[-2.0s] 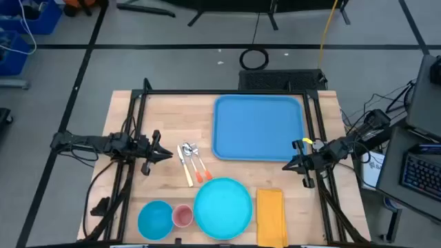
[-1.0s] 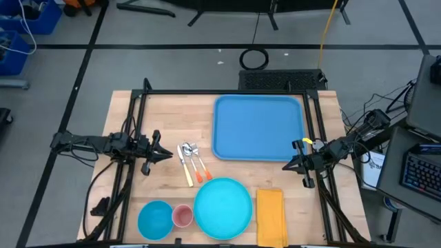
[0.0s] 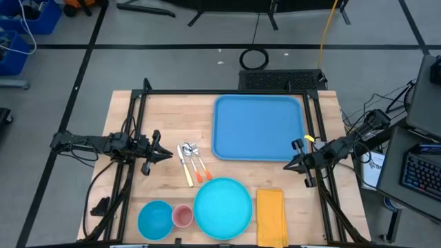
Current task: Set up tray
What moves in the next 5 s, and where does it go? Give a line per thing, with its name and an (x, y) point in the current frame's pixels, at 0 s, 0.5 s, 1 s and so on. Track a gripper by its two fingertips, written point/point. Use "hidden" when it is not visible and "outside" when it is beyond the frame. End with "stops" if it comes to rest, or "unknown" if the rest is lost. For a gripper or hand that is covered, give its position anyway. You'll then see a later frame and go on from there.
robot's left gripper: (173, 154)/(173, 156) (174, 150)/(174, 153) (174, 148)/(174, 150) (173, 146)/(172, 148) (171, 143)/(170, 145) (175, 147)/(174, 149) stops
robot's right gripper: (284, 168)/(284, 168) (287, 165)/(287, 165) (287, 148)/(287, 148) (286, 146)/(286, 146) (275, 156)/(275, 156) (261, 176)/(261, 173) (247, 193)/(249, 186) (240, 193)/(243, 186) (239, 193)/(241, 187) (239, 190)/(240, 189) (240, 187)/(240, 187)

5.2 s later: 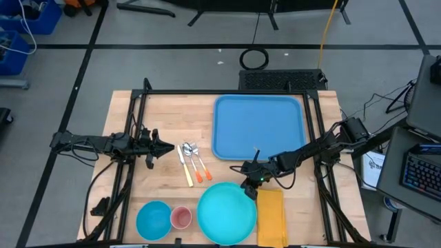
turquoise plate: (227, 214) (234, 202) (240, 189) (241, 174) (243, 160) (246, 148) (251, 140) (254, 134) stops
robot's right gripper: (240, 187)/(240, 187) (247, 175)/(247, 175) (250, 160)/(250, 160) (254, 147)/(254, 147) (258, 135)/(258, 135) (263, 124)/(263, 124) (272, 119)/(272, 119) (279, 120)/(279, 120) (264, 131)/(264, 130) (262, 139)/(262, 139) (266, 135)/(266, 135)

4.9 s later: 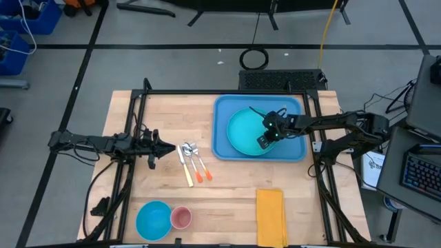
turquoise plate: (252, 132) (254, 130) (256, 129) (257, 129) (258, 129) stops
robot's right gripper: (265, 135)/(265, 135) (268, 133)/(268, 133) (269, 132)/(269, 132) (271, 133)/(271, 133) (273, 133)/(273, 133) (270, 130)/(272, 129) (253, 133)/(257, 129) (239, 164)/(239, 158) (224, 197)/(221, 190) (212, 212)/(208, 206) (201, 221)/(196, 215)

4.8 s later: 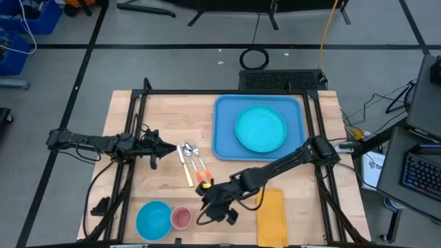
pink cup: (181, 217) (181, 217) (181, 217) (181, 217) (185, 215) (193, 192) (215, 159) (241, 124) (267, 90) (276, 95) (285, 100)
robot's right gripper: (206, 215)/(201, 210) (196, 221)/(191, 216) (194, 221)/(189, 217) (193, 224)/(188, 220) (192, 222)/(192, 222) (197, 203)/(197, 203) (218, 149)/(218, 149) (250, 100)/(250, 100) (262, 86)/(262, 86) (276, 90)/(276, 90) (283, 94)/(283, 94)

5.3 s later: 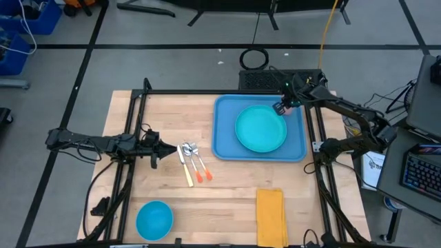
robot's left gripper: (177, 149)/(177, 150) (177, 149)/(177, 150) (177, 149)/(177, 151) (177, 149)/(177, 151) (177, 149)/(177, 151) (177, 149)/(177, 151) (177, 149)/(177, 151) (177, 152)/(177, 153) (173, 166)/(172, 168) (168, 189)/(168, 189) (160, 206)/(160, 208)
robot's right gripper: (284, 98)/(284, 98) (283, 100)/(283, 100) (284, 100)/(284, 100) (284, 99)/(285, 99) (284, 100)/(285, 99) (283, 98)/(285, 97) (269, 96)/(272, 94) (251, 117)/(252, 114) (248, 128)/(249, 125) (249, 131)/(250, 128) (248, 136)/(249, 132)

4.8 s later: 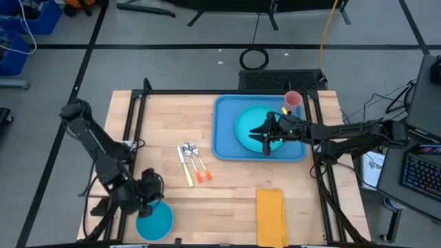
blue bowl: (154, 220) (155, 218) (155, 218) (155, 216) (158, 215) (168, 205) (192, 172) (203, 152) (215, 141) (230, 132) (242, 123)
robot's left gripper: (164, 199)/(164, 199) (162, 201)/(162, 209) (159, 202)/(160, 210) (155, 193)/(157, 202) (156, 199)/(157, 201) (167, 188)/(167, 189) (188, 158)/(188, 159) (199, 141)/(199, 141) (211, 135)/(211, 135) (225, 121)/(225, 121) (235, 114)/(235, 114)
robot's right gripper: (249, 133)/(250, 130) (248, 135)/(249, 131) (248, 134)/(249, 131) (248, 134)/(249, 131) (248, 134)/(248, 130) (248, 134)/(248, 130) (247, 143)/(247, 139) (267, 163)/(266, 159) (281, 179)/(279, 177) (287, 187)/(285, 185) (287, 188)/(286, 186)

